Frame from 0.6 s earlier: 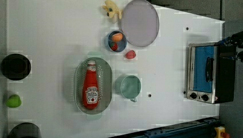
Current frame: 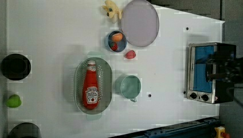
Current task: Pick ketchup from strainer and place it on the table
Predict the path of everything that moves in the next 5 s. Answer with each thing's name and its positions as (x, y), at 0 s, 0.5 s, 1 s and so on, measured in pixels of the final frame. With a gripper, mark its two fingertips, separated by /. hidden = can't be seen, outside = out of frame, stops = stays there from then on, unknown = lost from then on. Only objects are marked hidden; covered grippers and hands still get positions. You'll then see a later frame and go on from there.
red ketchup bottle: (91, 87) (91, 87) (91, 87) (91, 87) (90, 87) (90, 87) (88, 88) (109, 78) (133, 64) (177, 48) (187, 59)
black robot gripper: (207, 61)/(209, 77) (168, 73)/(170, 85) (129, 86)/(132, 94) (90, 98)/(94, 102) (86, 98)/(91, 100) (84, 96)/(90, 97) (82, 98)/(88, 99) (103, 88)/(108, 90) (127, 74)/(132, 75) (172, 54)/(176, 57) (183, 63)/(187, 65)

